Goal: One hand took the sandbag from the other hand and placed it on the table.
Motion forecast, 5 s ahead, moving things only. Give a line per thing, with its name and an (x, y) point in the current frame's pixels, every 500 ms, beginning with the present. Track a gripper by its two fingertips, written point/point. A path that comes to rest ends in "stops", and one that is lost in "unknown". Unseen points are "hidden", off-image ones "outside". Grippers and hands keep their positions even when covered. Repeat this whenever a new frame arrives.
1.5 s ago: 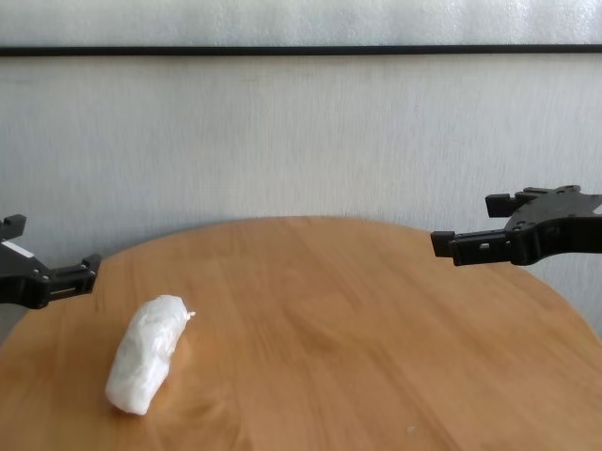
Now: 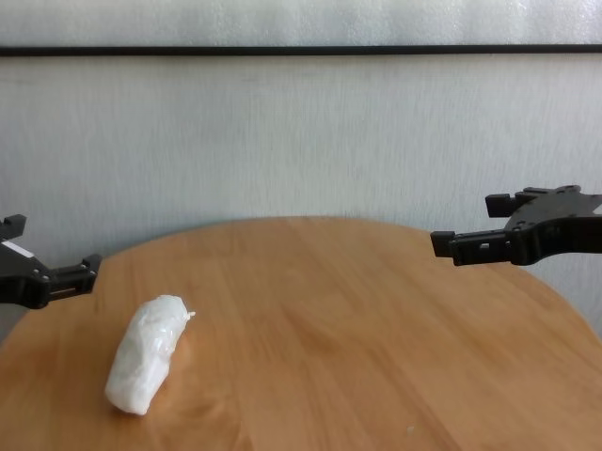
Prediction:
robot's left gripper: (24, 207)/(95, 245) (47, 217)/(115, 253) (87, 262)/(154, 296) (106, 287)/(178, 315) (105, 292)/(177, 316) (106, 307)/(176, 329) (111, 322)/(180, 344) (110, 327)/(178, 349) (111, 327)/(179, 348) (115, 327)/(174, 347) (123, 330)/(165, 344)

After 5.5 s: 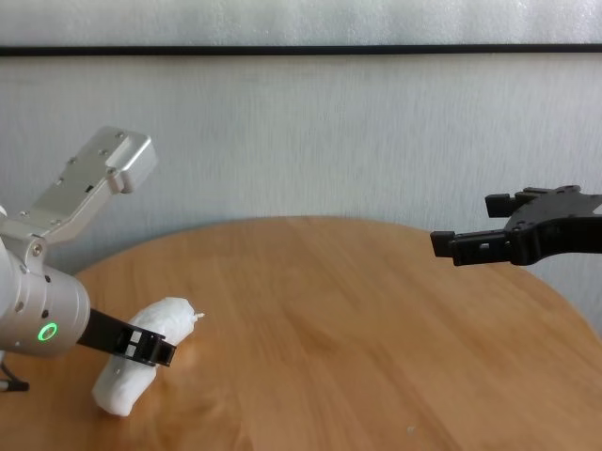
white sandbag: (144, 354) (144, 354) (173, 332) (260, 214) (323, 185) (353, 182) (370, 170) (389, 174) stops
robot's left gripper: (125, 331)/(161, 343) (128, 330)/(163, 342) (162, 289)/(196, 301) (241, 187)/(275, 199) (311, 136)/(346, 150) (334, 148)/(369, 164) (350, 140)/(385, 157) (369, 137)/(405, 155) stops
robot's right gripper: (429, 238)/(479, 207) (429, 238)/(479, 207) (429, 238)/(479, 207) (429, 238)/(479, 207) (429, 238)/(479, 207) (429, 238)/(479, 207) (429, 238)/(479, 207) (429, 238)/(479, 207) (421, 219)/(470, 191) (409, 145)/(456, 128) (425, 115)/(470, 112)

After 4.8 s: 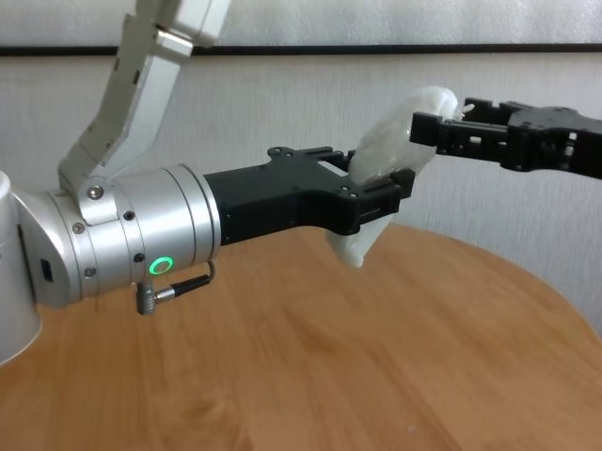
robot's right gripper: (418, 120)/(465, 111) (435, 101)/(477, 114) (444, 81)/(477, 119) (434, 75)/(460, 124) (416, 87)/(441, 139) (393, 93)/(418, 146) (374, 104)/(399, 158) (370, 112)/(394, 163) (374, 115)/(392, 154) stops

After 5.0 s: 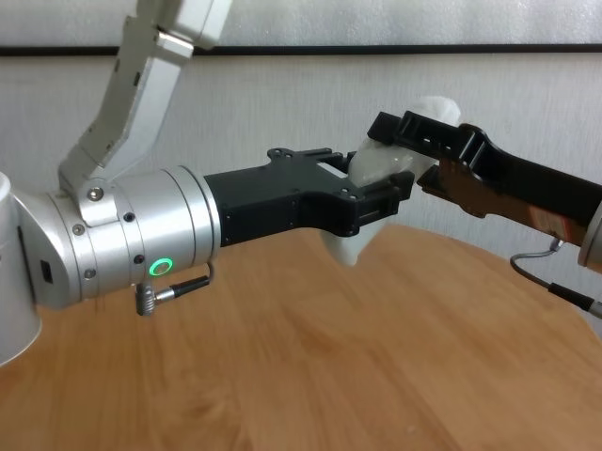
white sandbag: (388, 177) (388, 177) (389, 178) (390, 179) (445, 178) (503, 204) (513, 259) (502, 292) (491, 300) (467, 303) (428, 306)
robot's left gripper: (372, 142)/(407, 160) (372, 142)/(407, 160) (367, 139)/(413, 162) (358, 135)/(422, 168) (355, 134)/(424, 169) (294, 137)/(361, 168) (186, 147)/(255, 171) (164, 154)/(234, 176) (167, 151)/(237, 174) stops
robot's right gripper: (376, 117)/(392, 150) (377, 116)/(392, 150) (377, 117)/(393, 150) (382, 120)/(399, 152) (424, 129)/(446, 154) (465, 162)/(492, 180) (471, 220)/(502, 231) (464, 254)/(496, 262) (453, 267)/(487, 275) (448, 266)/(492, 276) (445, 263)/(496, 276)

